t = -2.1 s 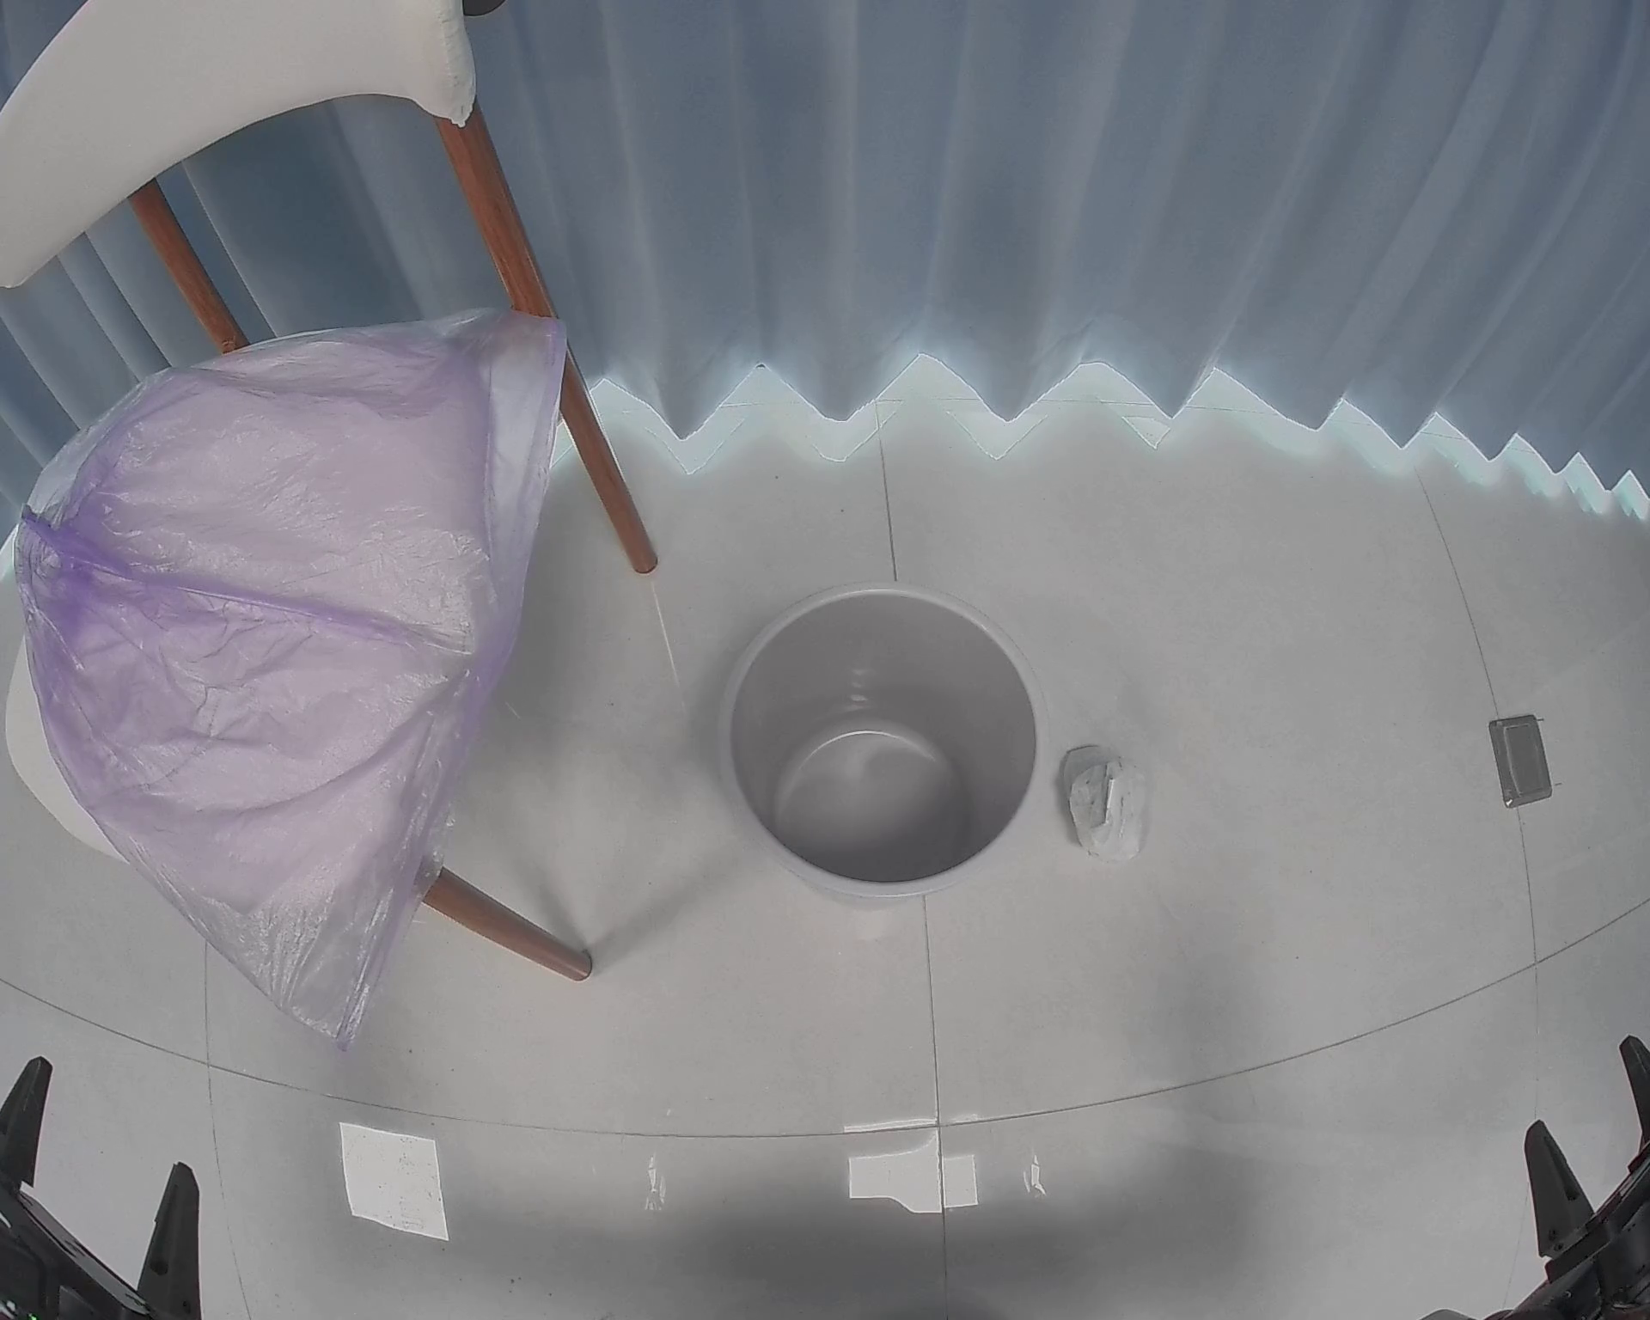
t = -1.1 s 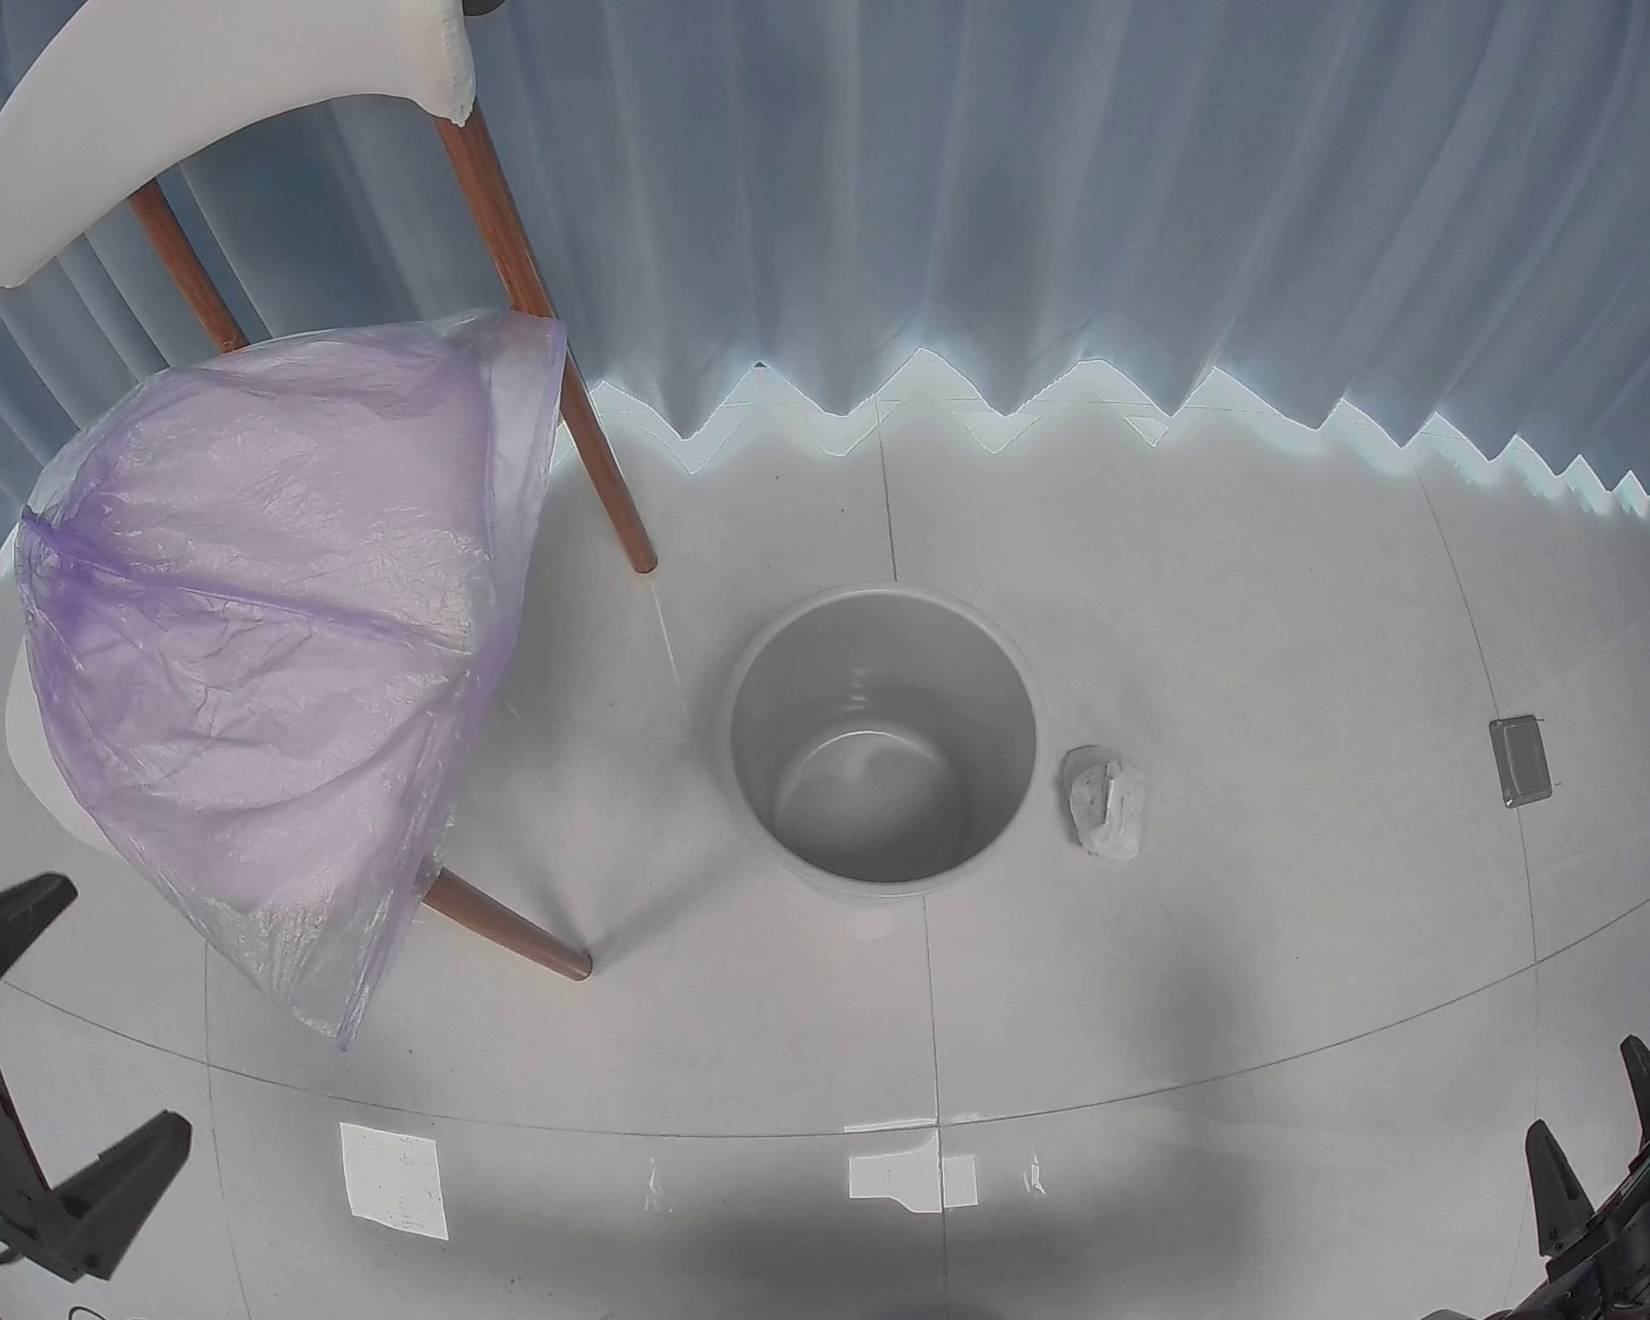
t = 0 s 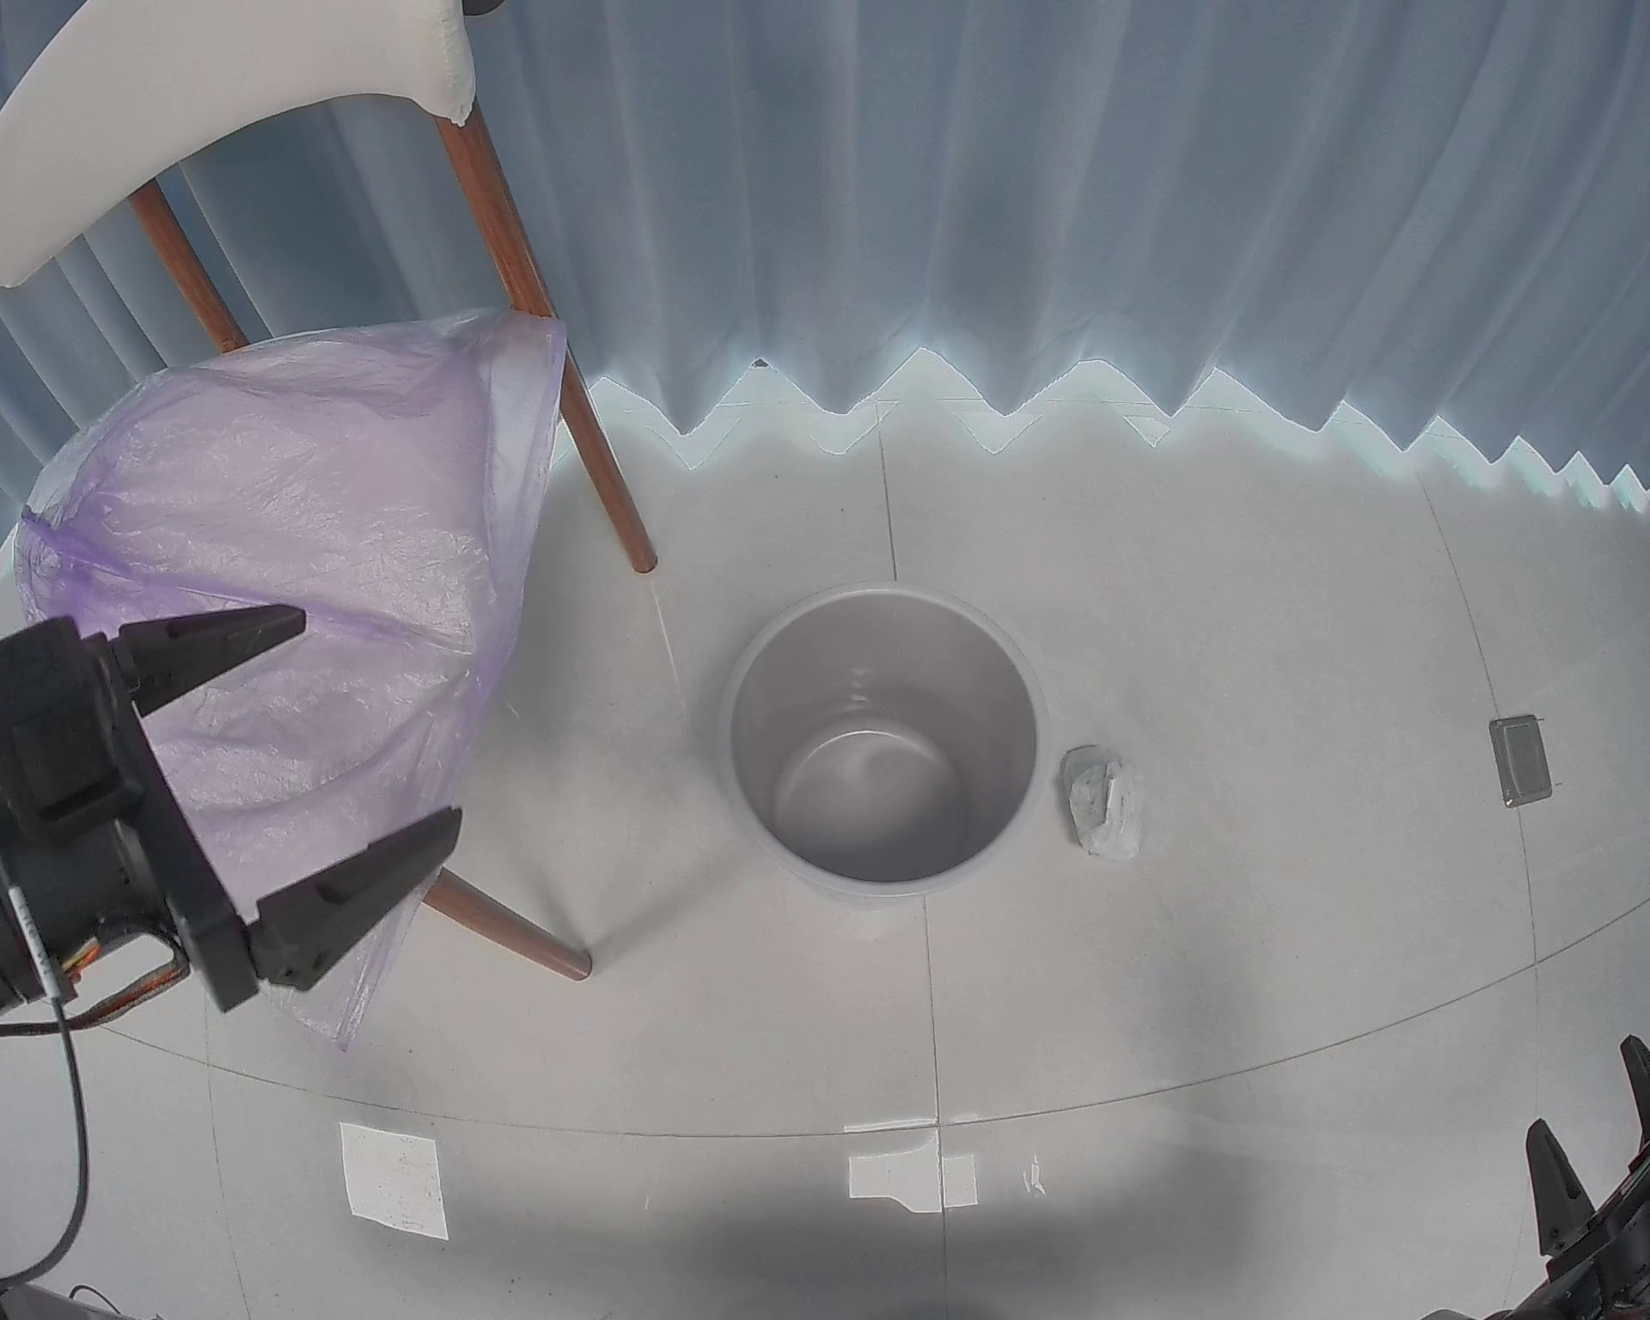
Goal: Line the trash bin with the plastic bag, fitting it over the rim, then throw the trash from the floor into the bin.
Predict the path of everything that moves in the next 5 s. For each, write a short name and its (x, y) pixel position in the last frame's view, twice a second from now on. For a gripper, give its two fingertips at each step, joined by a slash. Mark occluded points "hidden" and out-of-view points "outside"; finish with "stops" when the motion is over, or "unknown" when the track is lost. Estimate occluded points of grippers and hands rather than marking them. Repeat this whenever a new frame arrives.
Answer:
purple plastic bag: (297, 626) (297, 626) (297, 626) (297, 626) (297, 626) (297, 626) (295, 625) (285, 620) (292, 623) (348, 640) (495, 649)
robot's left gripper: (303, 623)/(451, 815) (320, 513)/(515, 639) (362, 482)/(509, 670) (378, 544)/(520, 717) (397, 585)/(521, 748) (389, 546)/(513, 688) (403, 536)/(512, 659) (434, 556)/(440, 562) (353, 493)/(360, 498) (446, 521)/(455, 526) (643, 426)/(655, 428)

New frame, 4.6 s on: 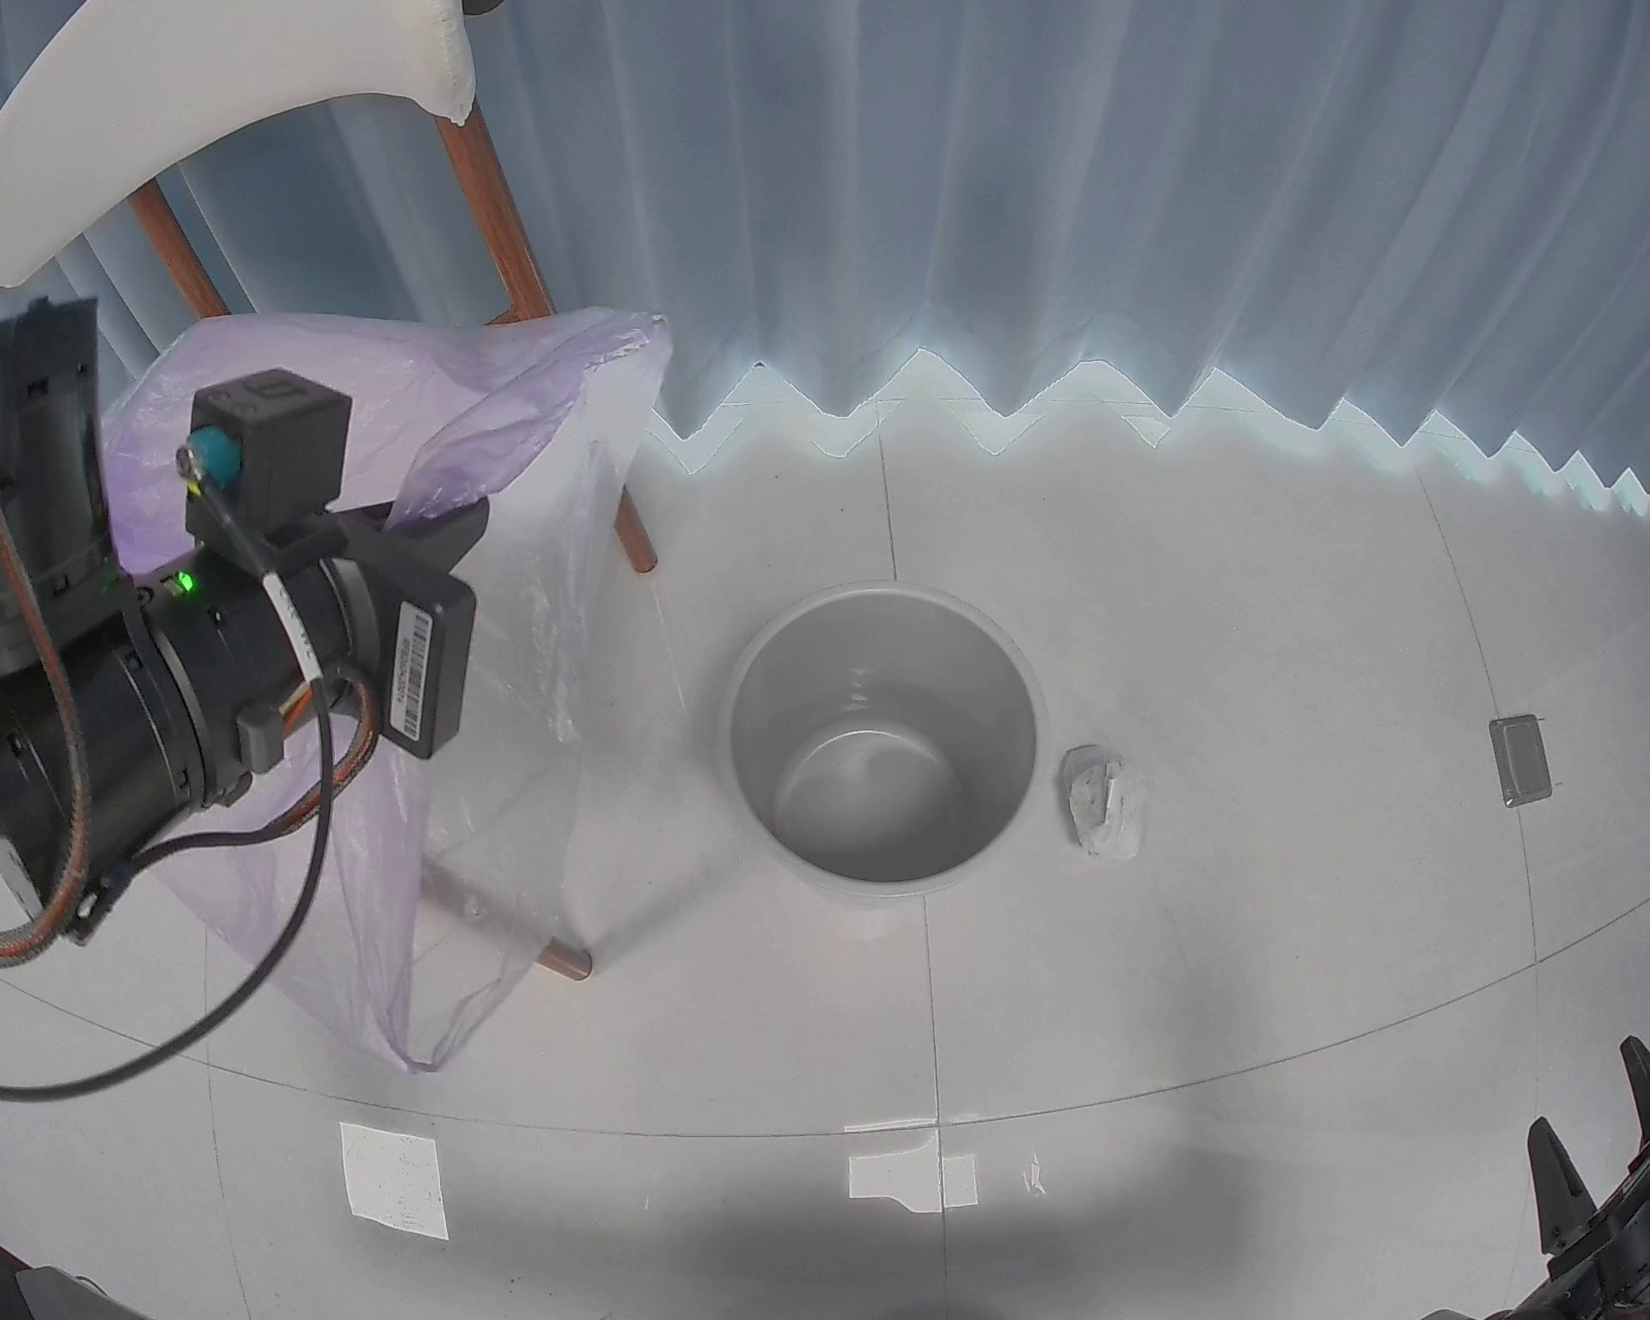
purple plastic bag: (361, 645) (528, 650) (696, 657) (941, 722) (1134, 759) (1190, 804) (1110, 826) (1000, 828) (890, 829) (837, 871) (795, 912)
robot's left gripper: (477, 513)/(487, 518) (711, 431)/(723, 435) (996, 471)/(1010, 475) (1295, 492)/(1310, 493) (1317, 429)/(1330, 426) (1058, 517)/(1068, 517) (882, 518)/(890, 518) (785, 461)/(794, 461) (792, 464)/(800, 464) (793, 530)/(802, 530) (650, 633)/(658, 635)

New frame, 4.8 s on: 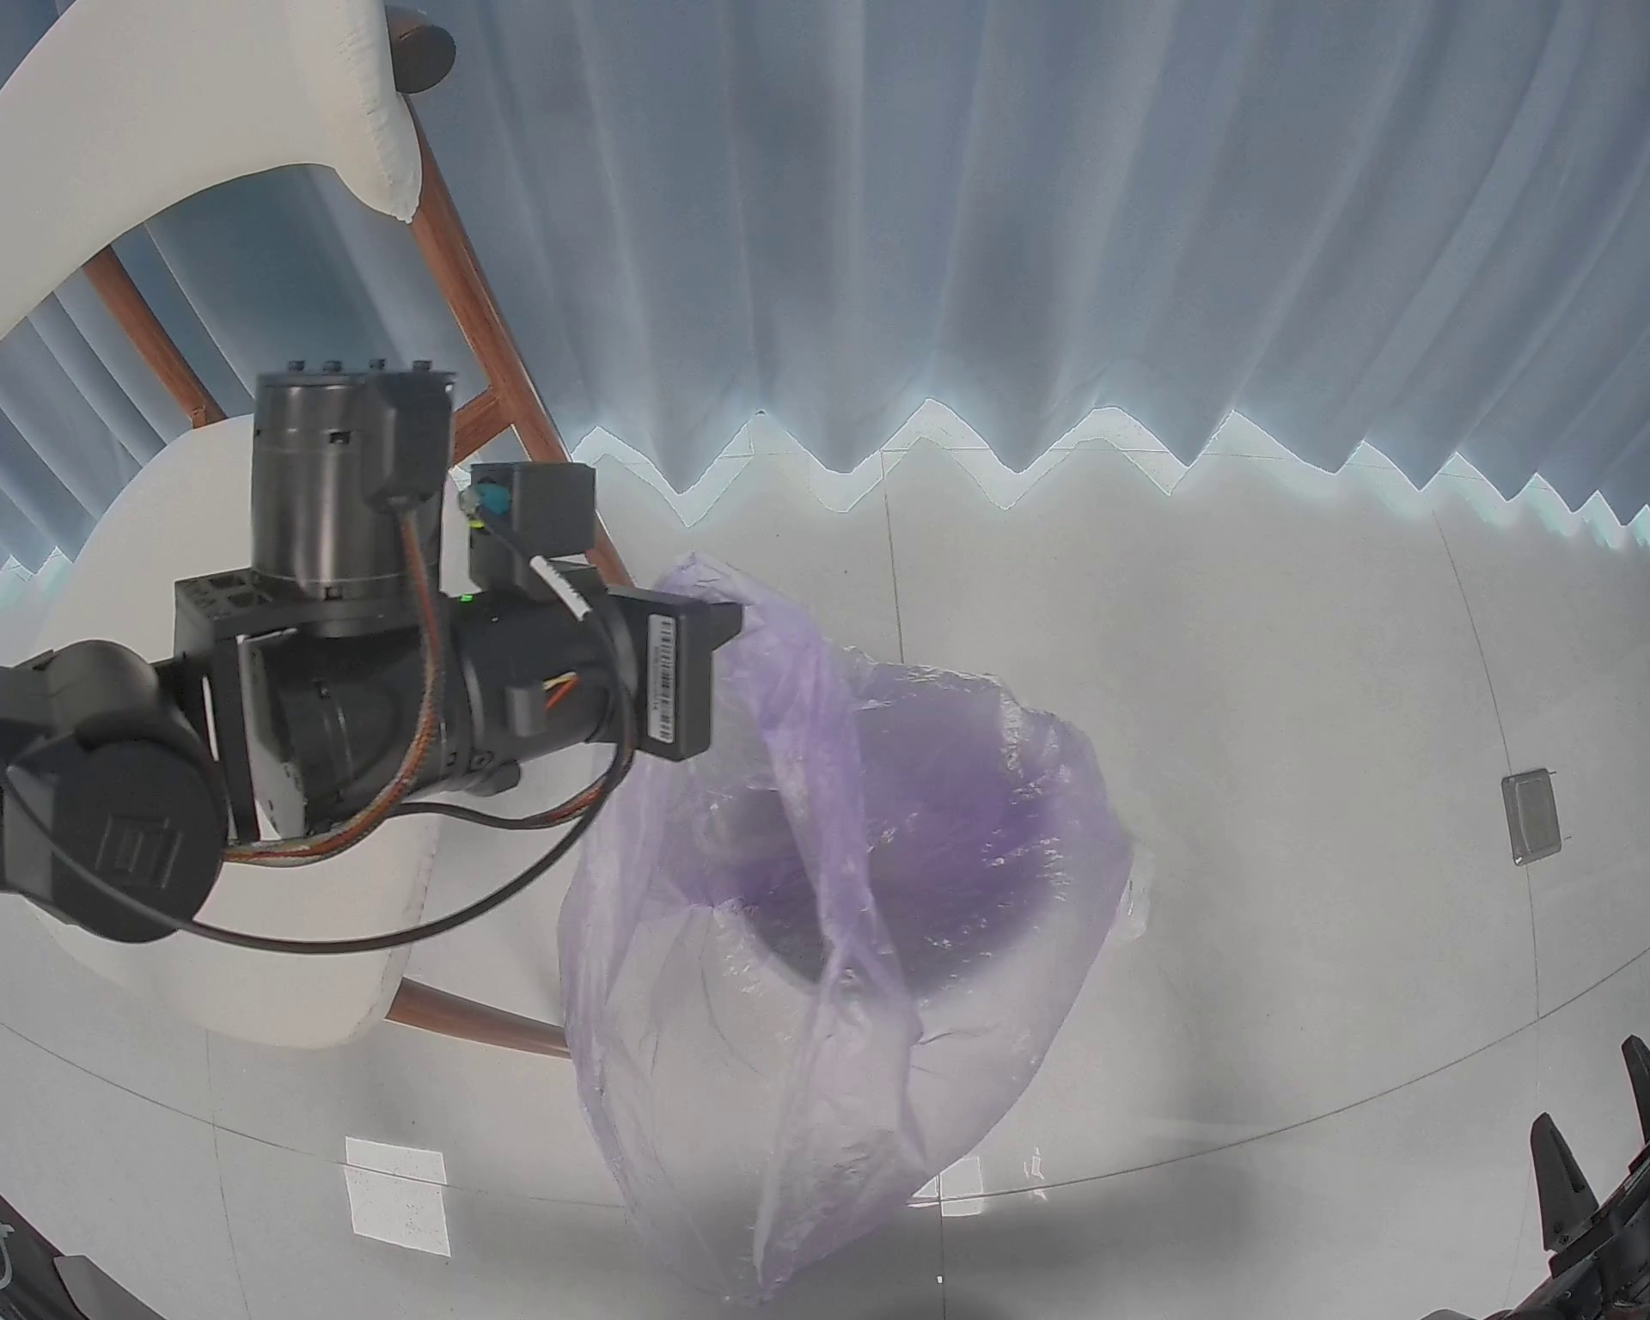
purple plastic bag: (825, 918) (750, 902) (755, 908) (760, 914) (766, 922) (771, 930) (767, 937) (748, 943) (730, 949) (755, 933) (784, 918)
robot's left gripper: (726, 623)/(734, 625) (617, 630)/(625, 632) (654, 640)/(662, 643) (685, 654)/(693, 658) (702, 661)/(710, 666) (700, 683)/(709, 687) (694, 705)/(702, 710) (681, 736)/(688, 741) (681, 737)/(689, 742) (740, 715)/(749, 720) (835, 645)/(844, 649)
robot's right gripper: (1537, 1128)/(1620, 1053) (1532, 1134)/(1620, 1052) (1551, 1087)/(1600, 1010) (1400, 1076)/(1454, 1015) (1256, 1013)/(1329, 971) (1186, 945)/(1194, 941) (1072, 887)/(1078, 885) (953, 792)/(960, 790) (858, 844)/(865, 842) (1026, 724)/(1032, 724) (1137, 840)/(1143, 839)

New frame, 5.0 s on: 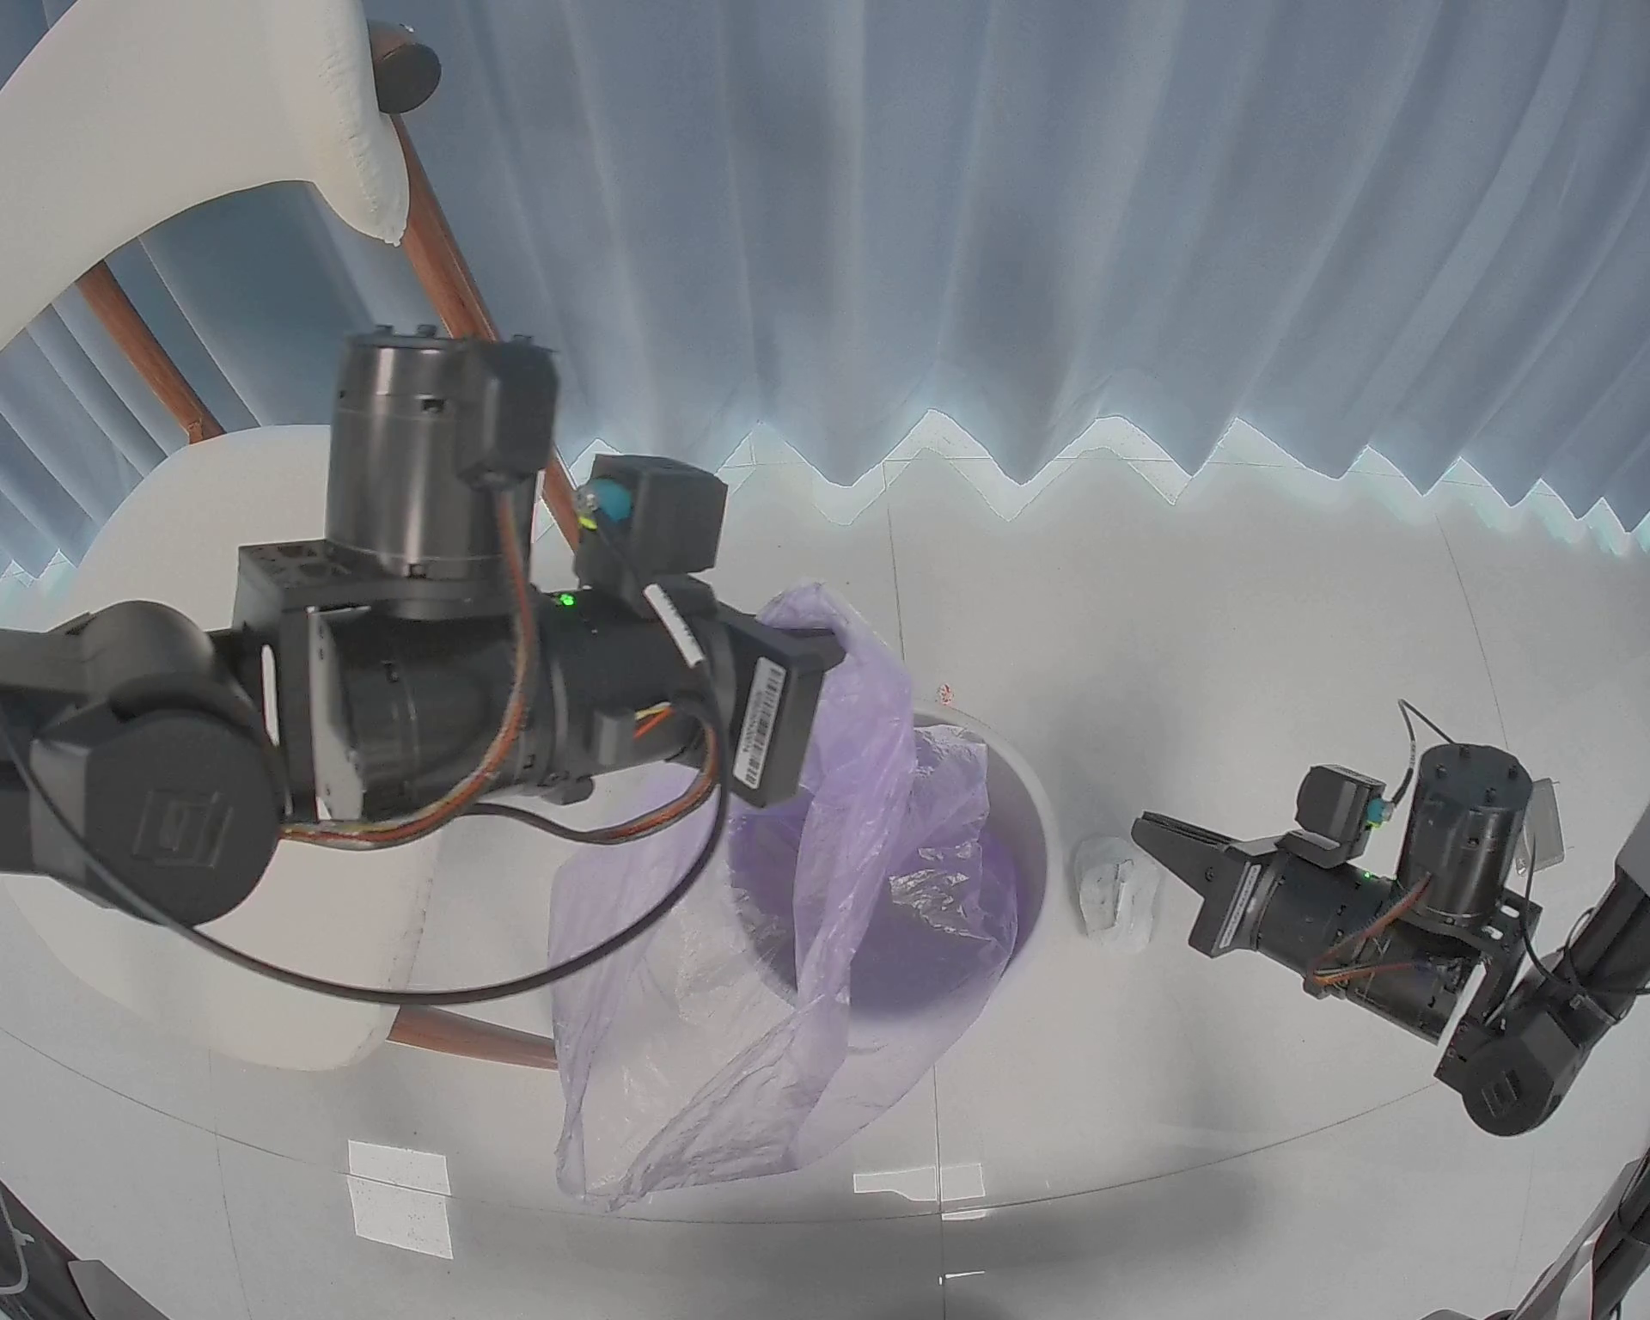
purple plastic bag: (784, 918) (804, 910) (809, 912) (812, 913) (816, 912) (837, 894) (858, 877) (870, 874) (881, 871) (892, 869) (883, 829)
robot's left gripper: (835, 645)/(844, 649) (940, 650)/(948, 654) (961, 658)/(969, 662) (966, 670)/(974, 674) (953, 674)/(962, 678) (941, 671)/(949, 675) (849, 549)/(1020, 599) (754, 691)/(922, 761) (719, 789)/(872, 887) (771, 849)/(786, 859) (764, 789)/(771, 792)
robot's right gripper: (1137, 840)/(1143, 839) (1135, 1033)/(1140, 1029) (968, 1085)/(1073, 1033) (825, 985)/(958, 967) (831, 984)/(904, 977) (919, 949)/(926, 949) (1030, 875)/(1036, 873) (1063, 841)/(1069, 839) (1067, 834)/(1072, 833) (1073, 843)/(1078, 841) (1050, 774)/(1055, 773)

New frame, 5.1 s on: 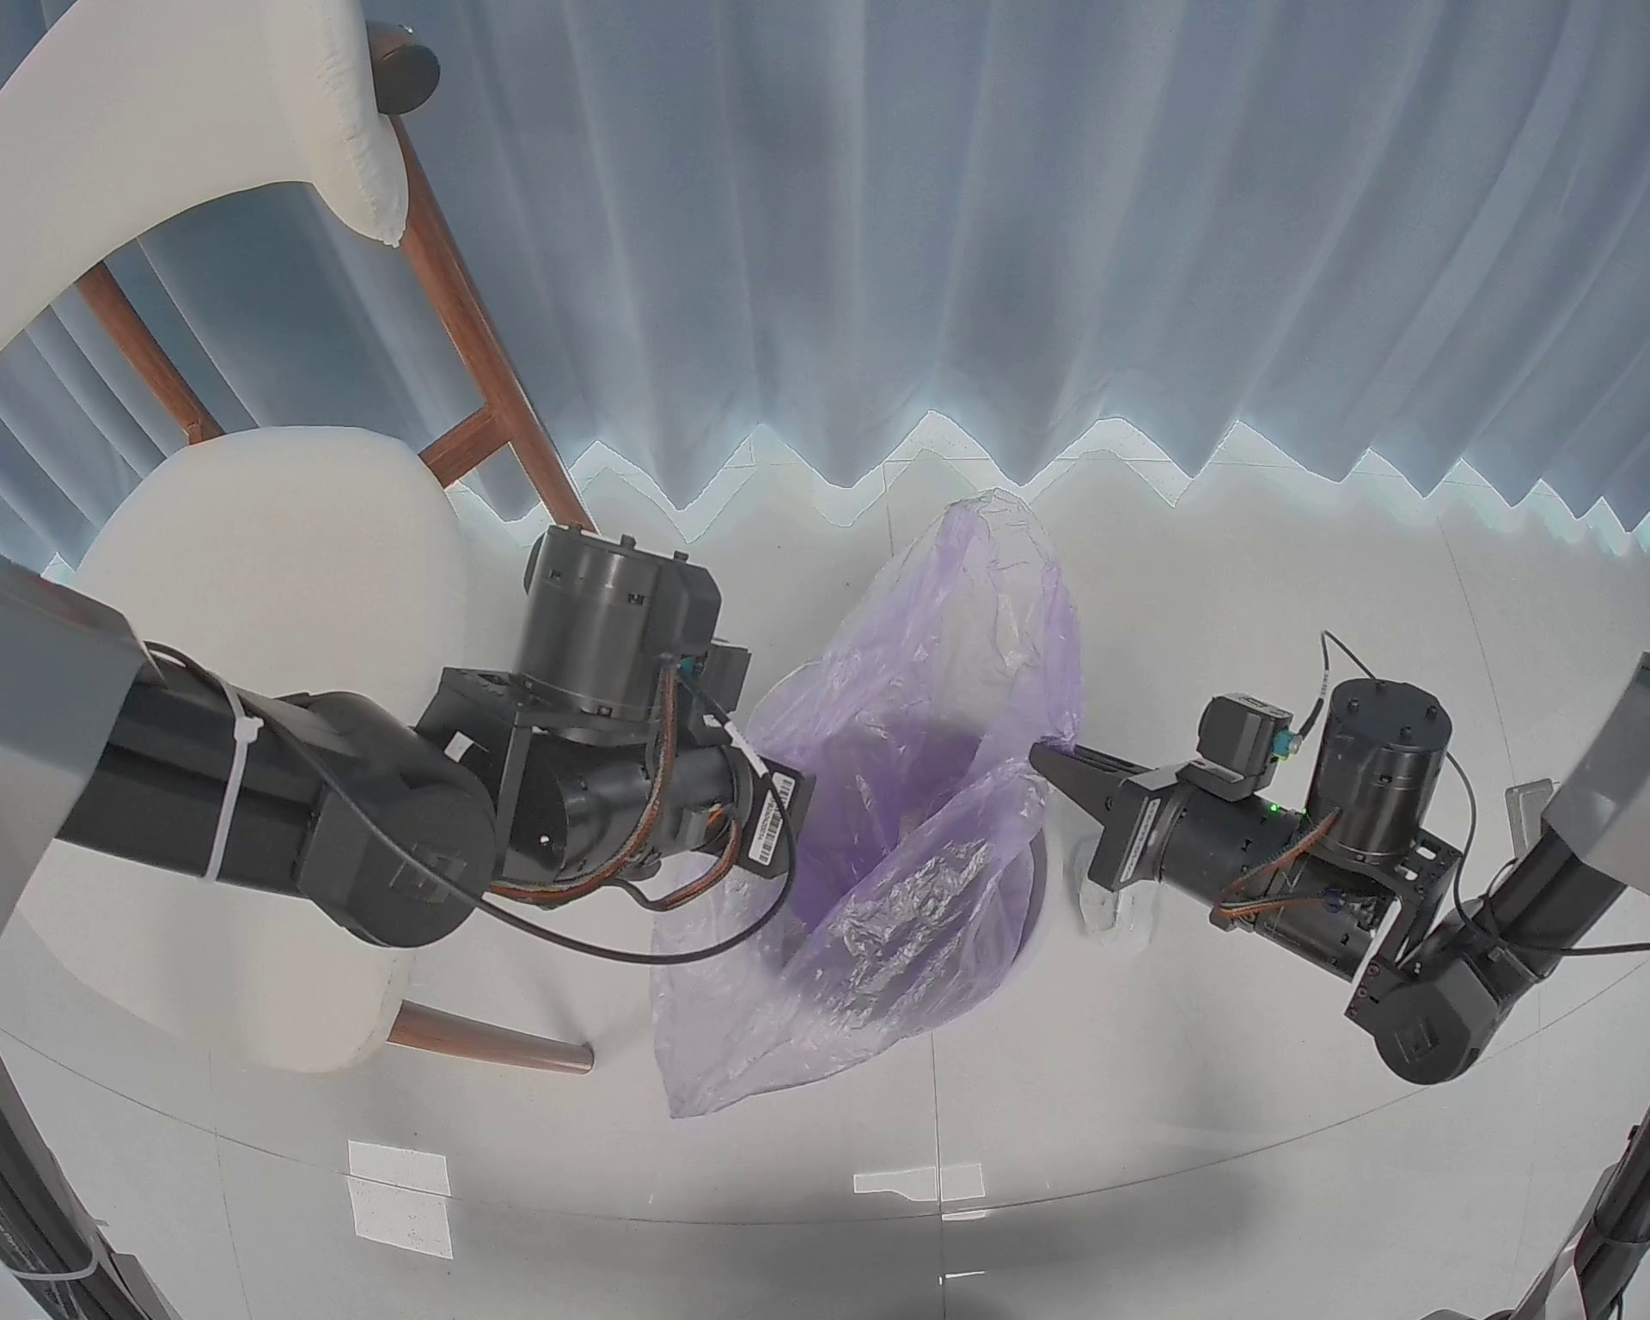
purple plastic bag: (882, 820) (900, 797) (905, 786) (910, 776) (912, 804) (916, 812) (919, 812) (921, 816) (923, 820) (905, 865) (895, 893)
robot's left gripper: (771, 769)/(778, 772) (786, 745)/(794, 748) (780, 744)/(787, 746) (733, 743)/(740, 744) (723, 770)/(730, 772) (738, 759)/(745, 761) (743, 761)/(751, 763) (771, 793)/(779, 795) (771, 813)/(778, 816) (740, 887)/(746, 890) (652, 957)/(658, 961)
robot's right gripper: (1036, 762)/(1042, 761) (1043, 714)/(1048, 712) (1104, 715)/(1109, 714) (1115, 761)/(1120, 759) (1141, 813)/(1152, 809) (1151, 782)/(1212, 781) (1141, 850)/(1204, 864) (1047, 898)/(1127, 929) (1026, 857)/(1043, 863) (1067, 949)/(1072, 950) (1013, 1062)/(1019, 1062)

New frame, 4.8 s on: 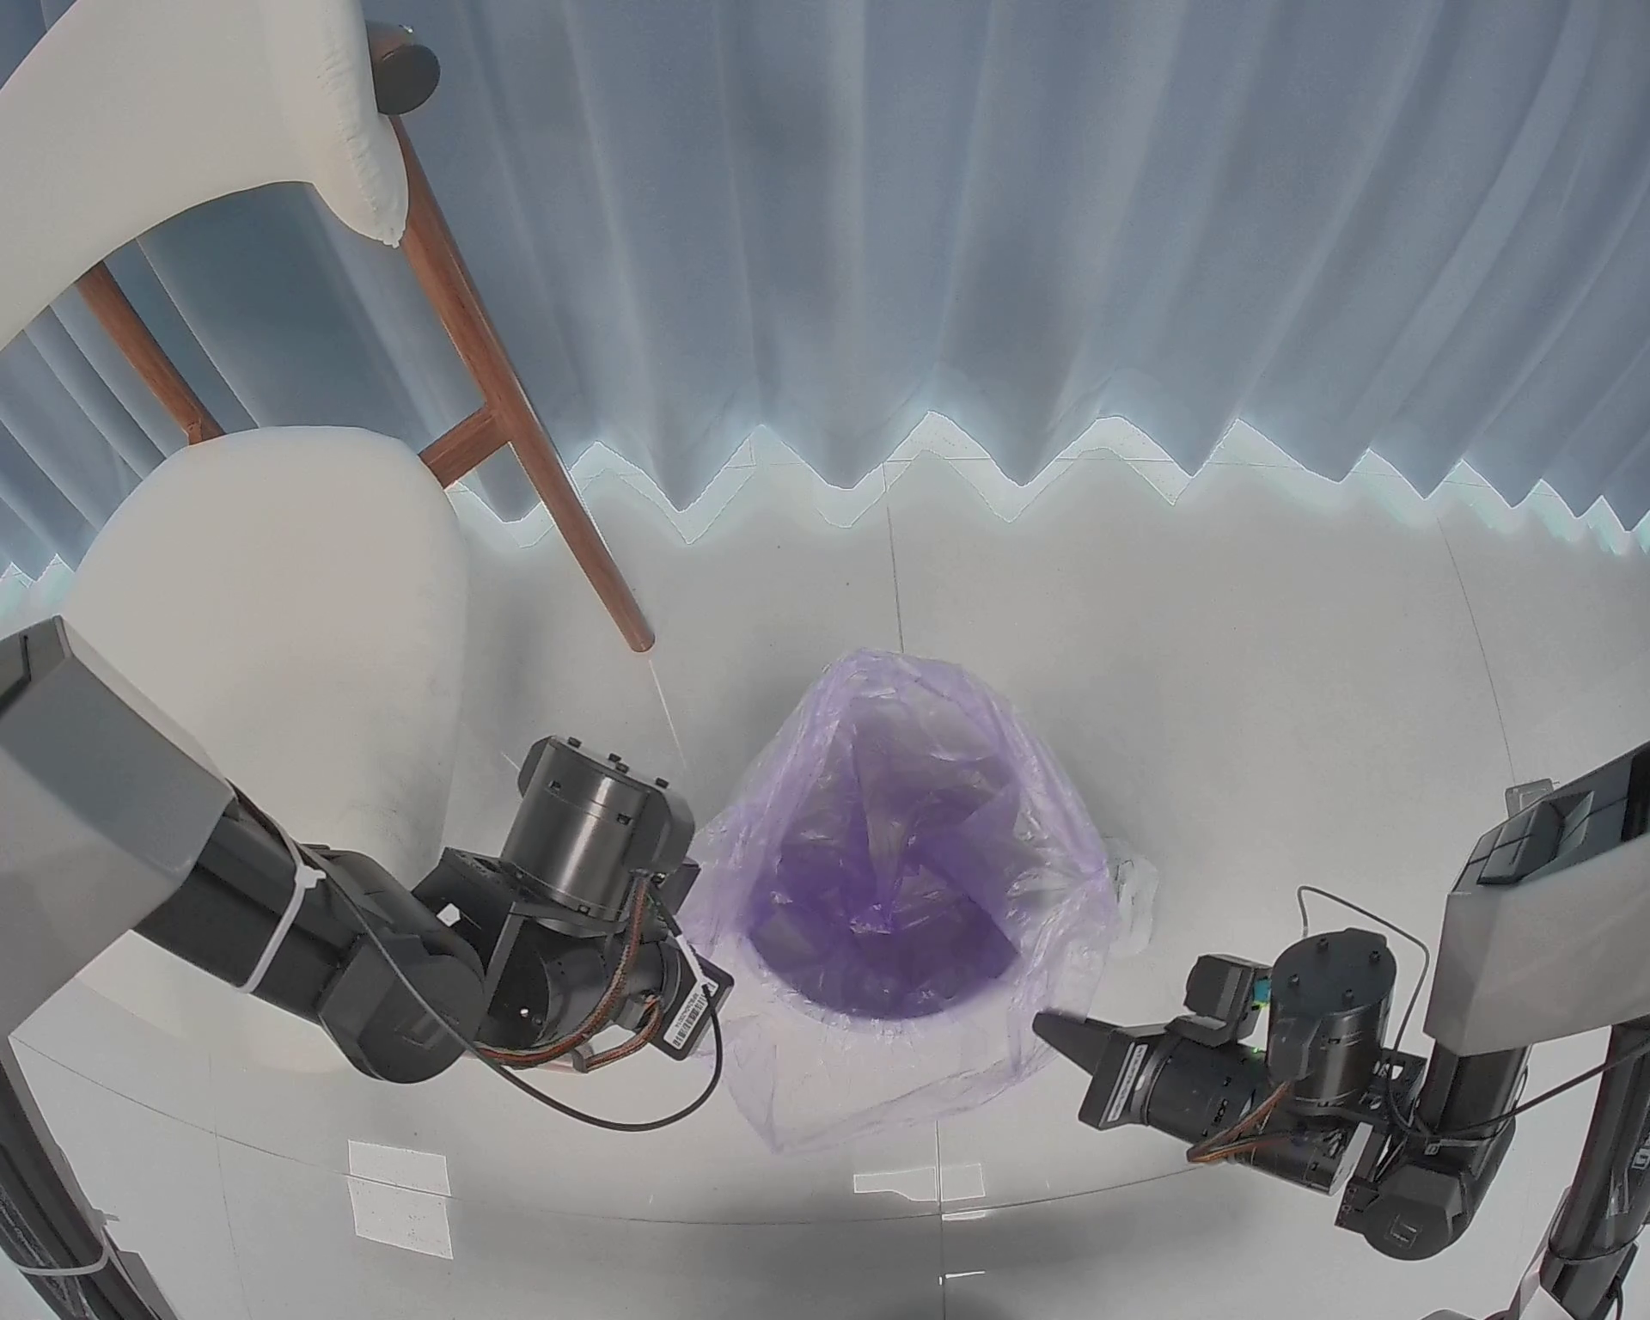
purple plastic bag: (895, 892) (896, 895) (898, 897) (900, 900) (887, 930) (897, 903) (899, 877) (895, 876) (895, 877) (899, 877) (900, 858)
robot's left gripper: (678, 953)/(684, 957) (642, 965)/(648, 969) (649, 915)/(655, 919) (655, 949)/(660, 953) (626, 979)/(631, 983) (652, 940)/(656, 944) (619, 883)/(725, 955) (588, 877)/(711, 969) (625, 802)/(754, 894) (682, 778)/(777, 839) (730, 744)/(736, 748)
robot's right gripper: (1040, 1034)/(1046, 1034) (1046, 1026)/(1051, 1025) (1101, 954)/(1106, 954) (1113, 953)/(1118, 953) (1103, 971)/(1109, 970) (1099, 932)/(1104, 932) (1064, 925)/(1152, 917) (1060, 945)/(1144, 907) (1063, 846)/(1148, 807) (1059, 821)/(1134, 790) (1098, 769)/(1102, 768)

